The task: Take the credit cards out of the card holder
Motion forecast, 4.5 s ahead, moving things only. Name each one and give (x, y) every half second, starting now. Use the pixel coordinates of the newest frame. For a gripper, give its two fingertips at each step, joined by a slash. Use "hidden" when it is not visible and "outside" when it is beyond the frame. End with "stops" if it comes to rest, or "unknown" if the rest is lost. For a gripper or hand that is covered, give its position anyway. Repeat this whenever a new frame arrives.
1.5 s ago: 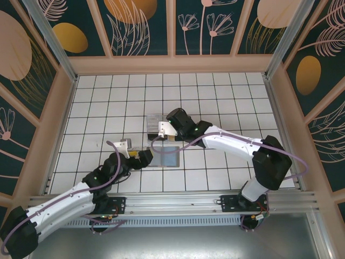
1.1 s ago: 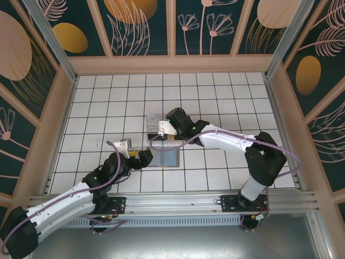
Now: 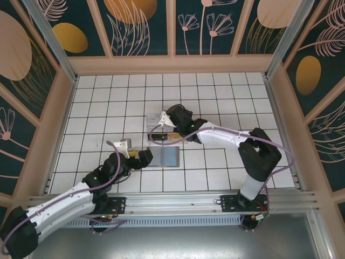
robot's left gripper: (137, 152)/(151, 151) (138, 155)/(152, 154) (149, 153)/(154, 152) (150, 158)/(154, 157) (156, 157)/(160, 157) (156, 154)/(161, 152) (126, 140)/(142, 134) (98, 133)/(117, 124) (82, 125)/(100, 115) (83, 123)/(102, 115)
robot's right gripper: (180, 118)/(181, 112) (182, 121)/(186, 116) (179, 153)/(182, 152) (177, 156)/(180, 155) (176, 156)/(179, 155) (176, 155)/(179, 154) (193, 133)/(206, 133) (224, 116)/(244, 121) (243, 117)/(261, 125) (236, 116)/(254, 120)

